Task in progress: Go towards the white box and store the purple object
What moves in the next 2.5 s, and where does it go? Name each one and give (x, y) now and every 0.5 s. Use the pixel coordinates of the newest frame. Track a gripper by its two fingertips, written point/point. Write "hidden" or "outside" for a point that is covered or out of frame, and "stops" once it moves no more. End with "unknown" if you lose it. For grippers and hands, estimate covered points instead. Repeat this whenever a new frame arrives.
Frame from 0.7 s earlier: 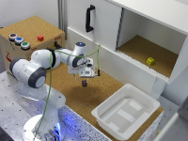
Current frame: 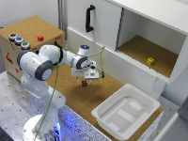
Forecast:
purple cube: (84, 83) (84, 83) (86, 82) (85, 76) (84, 72) (88, 74)
gripper: (91, 79)/(80, 80) (91, 80)/(82, 80) (90, 79)/(85, 79) (88, 72)/(84, 71) (87, 67)/(83, 66) (93, 72)/(89, 71)

